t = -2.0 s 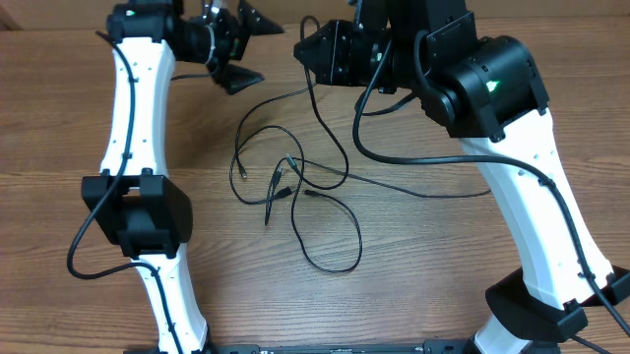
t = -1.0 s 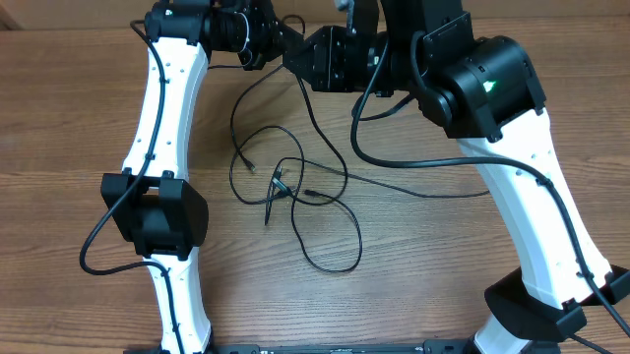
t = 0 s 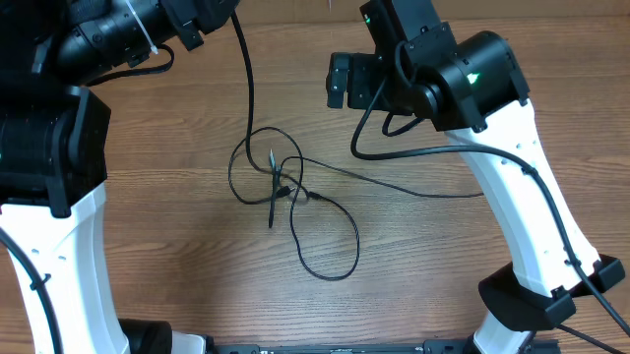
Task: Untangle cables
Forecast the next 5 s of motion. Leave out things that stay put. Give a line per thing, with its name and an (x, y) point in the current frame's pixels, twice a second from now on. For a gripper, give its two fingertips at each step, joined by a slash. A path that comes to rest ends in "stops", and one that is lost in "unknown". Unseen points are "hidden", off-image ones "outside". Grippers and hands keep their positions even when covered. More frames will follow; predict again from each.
black cable with silver plugs: (256, 103) (262, 123) (312, 139) (306, 97) (192, 98) (59, 171) (46, 174) (34, 162) (41, 169) (57, 187) (59, 191)
robot's left gripper: outside (279, 16)/(279, 16) (350, 61)/(350, 61) outside outside outside outside outside outside outside outside
robot's right gripper: (334, 84)/(392, 89) (339, 88)/(398, 92) (389, 71)/(446, 84) (425, 70)/(482, 89) (426, 72)/(482, 91) (426, 72)/(482, 91) (426, 75)/(483, 94) stops

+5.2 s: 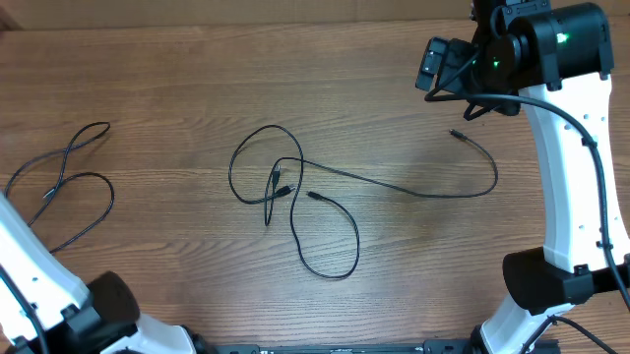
black USB cable: (294, 202) (294, 202) (294, 202) (294, 202) (292, 202) (288, 177) (286, 151) (280, 127) (215, 110) (102, 140) (25, 192)
robot's left gripper: outside (196, 72)/(247, 65) (276, 109)/(321, 103) (278, 132)/(312, 123) (287, 142)/(303, 138) (302, 110)/(302, 110) (288, 52)/(289, 52) (305, 56)/(306, 56) (159, 13)/(159, 13) outside outside
robot's right gripper: (424, 79)/(481, 96) (450, 73)/(505, 95) (452, 73)/(508, 94) (452, 73)/(508, 94) (452, 73)/(509, 93) (447, 83)/(502, 101) (444, 79)/(499, 98) (443, 80)/(498, 99) stops

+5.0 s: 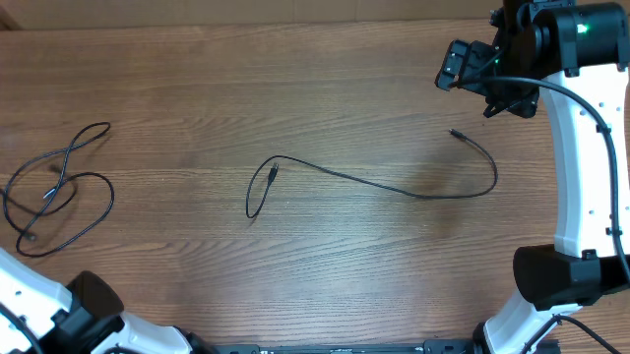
black USB cable: (25, 192) (36, 170) (48, 149) (59, 128) stops
robot's left gripper: outside outside outside (16, 94)/(62, 45) (198, 78)/(255, 79) (271, 124)/(311, 142) (318, 145)/(344, 166) (352, 168)/(372, 188) (352, 170)/(369, 188) (346, 163)/(363, 180) (343, 162)/(360, 176)
robot's right gripper: (441, 82)/(495, 101) (441, 83)/(495, 102) (441, 80)/(495, 99) (439, 80)/(491, 99) (435, 91)/(488, 110) (446, 92)/(497, 112) (446, 93)/(498, 113) (446, 93)/(498, 113) (446, 94)/(498, 114) stops

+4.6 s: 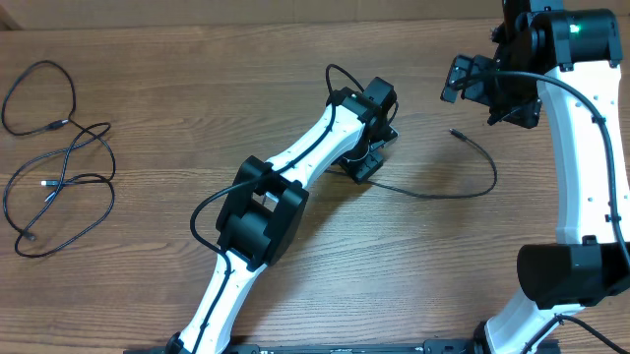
thin black USB cable: (368, 177) (368, 178) (368, 179) (368, 179) (368, 176) (360, 171) (348, 169) (342, 178) stops
robot's left gripper: (345, 161)/(362, 177) (343, 163)/(360, 177) (350, 168)/(369, 191) (357, 166)/(372, 192) (360, 173)/(367, 187) (361, 177)/(361, 177) (345, 139)/(345, 139) (349, 90)/(356, 95) (291, 85)/(333, 93) (279, 76)/(332, 87) (259, 128)/(309, 135)
robot's right gripper: (446, 98)/(499, 116) (456, 93)/(508, 112) (515, 85)/(563, 115) (514, 90)/(562, 120) (513, 91)/(562, 120) (514, 90)/(562, 119) (514, 88)/(562, 117) (507, 87)/(554, 116) stops

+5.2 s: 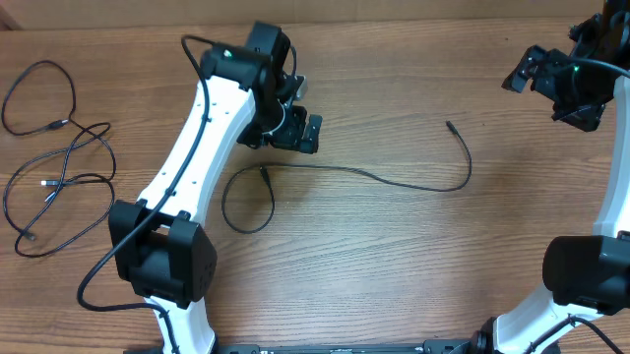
robot's left gripper: (270, 143)/(316, 148) (285, 123)/(317, 151) (312, 164)/(339, 187) (318, 155)/(344, 177) (314, 159)/(340, 182) (311, 184)/(335, 203) (323, 195)/(338, 207) (314, 177)/(338, 200) (289, 152)/(323, 174) (304, 152)/(331, 172) (316, 159)/(325, 167)

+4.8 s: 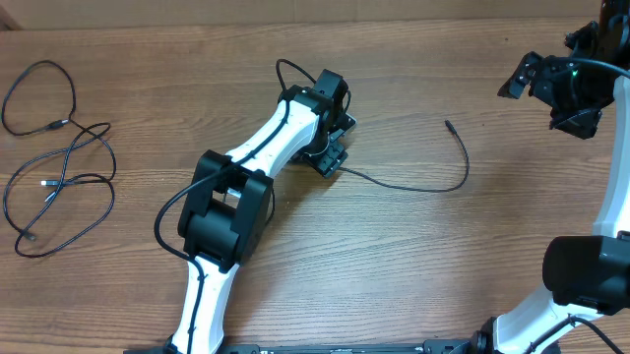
thin black USB cable: (340, 178) (340, 173) (336, 158) (330, 153) (323, 154) stops
robot's left gripper: (309, 153)/(331, 170) (321, 164)/(321, 164) (330, 135)/(330, 136) (339, 72)/(339, 72) (288, 59)/(293, 61) (292, 101)/(318, 104) (309, 125)/(347, 113) (314, 127)/(342, 113) (314, 121)/(335, 110) (313, 123)/(332, 114) (309, 116)/(326, 109)
robot's right gripper: (503, 94)/(550, 122) (503, 94)/(550, 122) (503, 94)/(550, 121) (503, 93)/(550, 121) (503, 93)/(550, 121) (473, 88)/(518, 112) (464, 98)/(508, 121) (450, 95)/(492, 116) (430, 99)/(469, 117) (402, 106)/(437, 119) (400, 111)/(433, 123)

